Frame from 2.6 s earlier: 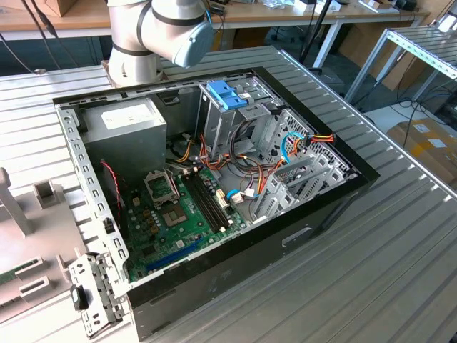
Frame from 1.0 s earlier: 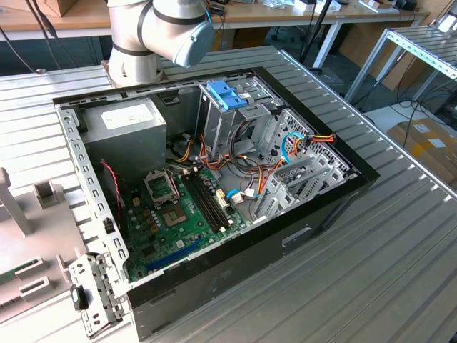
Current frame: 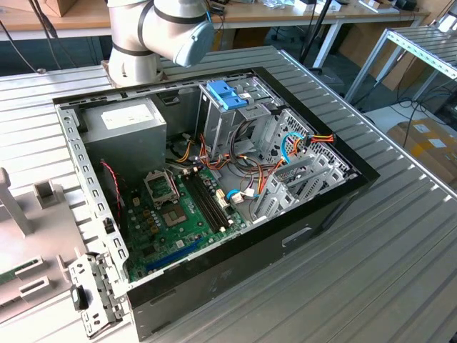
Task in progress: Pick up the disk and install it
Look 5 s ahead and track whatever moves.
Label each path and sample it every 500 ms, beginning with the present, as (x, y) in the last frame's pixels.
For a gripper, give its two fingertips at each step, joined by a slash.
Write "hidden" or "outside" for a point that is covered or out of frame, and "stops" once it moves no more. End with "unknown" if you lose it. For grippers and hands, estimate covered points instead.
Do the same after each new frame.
hard disk in blue caddy: hidden hidden hidden hidden (2, 106) (3, 99) (5, 91) (7, 84) (9, 80) stops

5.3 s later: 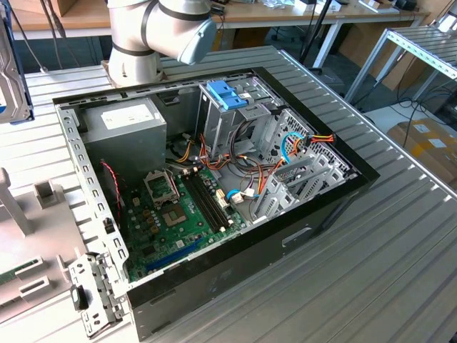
hard disk in blue caddy: (11, 78) (12, 78) (13, 77) (14, 77) (15, 77) (17, 77) (18, 77) (21, 78) (23, 78) (25, 79) (26, 79)

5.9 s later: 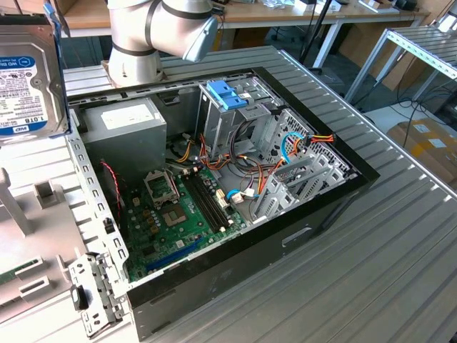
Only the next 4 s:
hard disk in blue caddy: (30, 80) (32, 81) (35, 81) (38, 82) (41, 82) (46, 82) (50, 83) (54, 84) (59, 84)
gripper: outside outside outside outside outside (2, 61)/(9, 78) (13, 61)/(20, 78) (21, 61)/(28, 78) (28, 61)/(36, 78)

